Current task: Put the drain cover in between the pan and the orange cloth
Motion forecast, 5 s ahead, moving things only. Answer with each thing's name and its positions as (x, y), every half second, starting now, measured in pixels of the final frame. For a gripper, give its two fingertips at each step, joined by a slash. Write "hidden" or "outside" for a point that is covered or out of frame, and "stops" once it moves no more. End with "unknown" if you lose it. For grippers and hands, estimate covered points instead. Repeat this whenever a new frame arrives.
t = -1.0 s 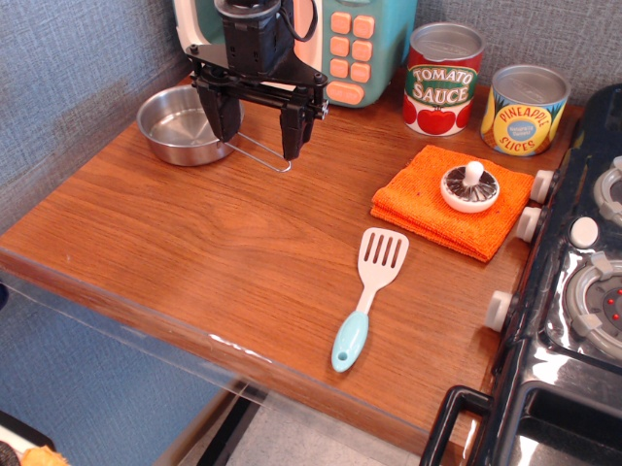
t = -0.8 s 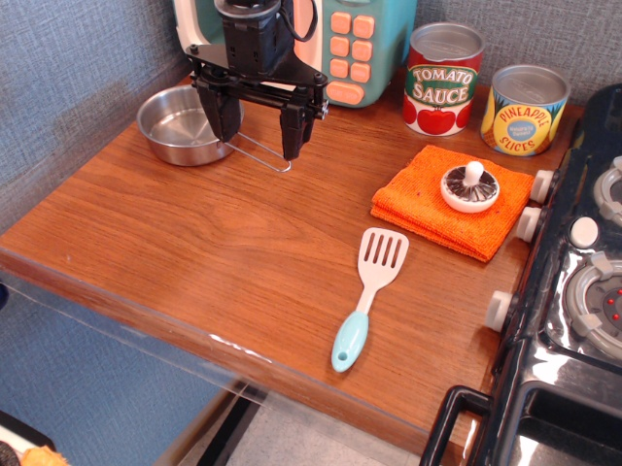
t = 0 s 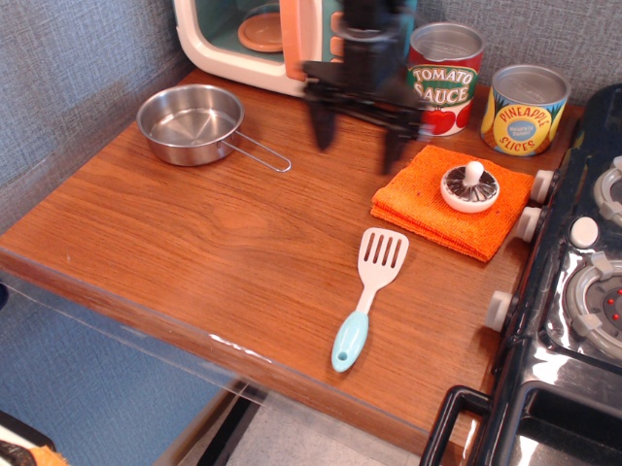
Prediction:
black robot gripper: (324, 149)/(389, 172) (407, 122)/(471, 144) (428, 135)/(489, 159) (428, 180)/(487, 209) (436, 194)/(480, 216) (435, 197)/(477, 217) (417, 131)/(428, 134) (354, 124)/(371, 131) (402, 141)/(460, 169) (418, 150)/(473, 179) (437, 169)/(484, 196)

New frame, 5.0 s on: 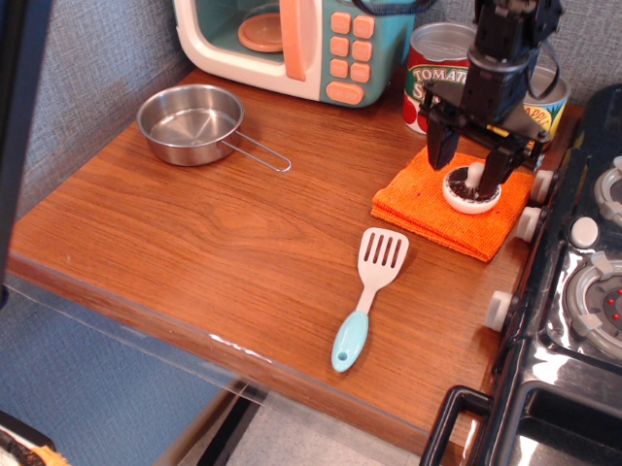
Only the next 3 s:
white round drain cover with knob: (472, 188) (466, 189) (432, 162) (366, 138) (317, 137) (305, 146) (303, 148)
folded orange cloth: (453, 201) (452, 201) (419, 195) stops
black robot gripper: (437, 169)/(484, 196) (443, 177)/(474, 194) (417, 159)/(438, 166) (350, 134)/(371, 141) (302, 134)/(324, 140) (284, 133)/(323, 147) (283, 88)/(346, 107)

